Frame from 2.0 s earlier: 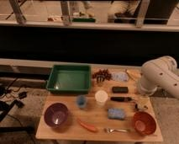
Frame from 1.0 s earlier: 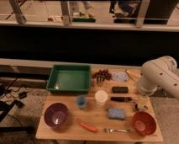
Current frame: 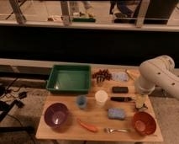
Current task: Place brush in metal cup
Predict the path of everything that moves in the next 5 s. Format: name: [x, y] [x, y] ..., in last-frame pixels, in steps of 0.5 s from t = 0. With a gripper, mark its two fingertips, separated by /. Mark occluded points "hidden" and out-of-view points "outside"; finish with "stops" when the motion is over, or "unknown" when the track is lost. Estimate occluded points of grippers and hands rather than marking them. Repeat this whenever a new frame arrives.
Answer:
robot's right gripper: [138, 105]/[133, 84] [134, 105]/[129, 85] [129, 104]/[123, 85] [124, 105]/[118, 87] [121, 106]/[116, 89] [120, 107]/[115, 90] [120, 105]/[115, 89] [120, 106]/[115, 90] [118, 105]/[114, 89] [118, 103]/[114, 91] [117, 104]/[114, 92]

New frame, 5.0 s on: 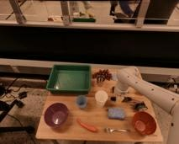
black-handled brush: [130, 102] [130, 102] [130, 102] [130, 102] [130, 102] [131, 101] [132, 100] [132, 98] [133, 95] [136, 93] [137, 90]
robot's right gripper: [117, 104]/[114, 92] [117, 104]/[113, 92] [116, 104]/[113, 92] [115, 104]/[112, 92] [114, 102]/[112, 95] [114, 99]/[113, 97] [115, 98]/[115, 95] [116, 96]/[116, 93] [120, 91]/[119, 88] [124, 86]/[124, 84] [127, 83]/[127, 80]

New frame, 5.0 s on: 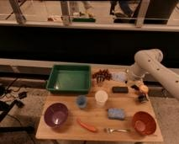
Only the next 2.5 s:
black-handled brush: [137, 90] [136, 87] [132, 82] [132, 75] [130, 71] [127, 68]
robot's right gripper: [127, 83]/[127, 80] [131, 79]/[131, 76] [132, 75]/[131, 72] [134, 67]/[133, 64] [133, 63]/[132, 60] [125, 60]/[124, 57]

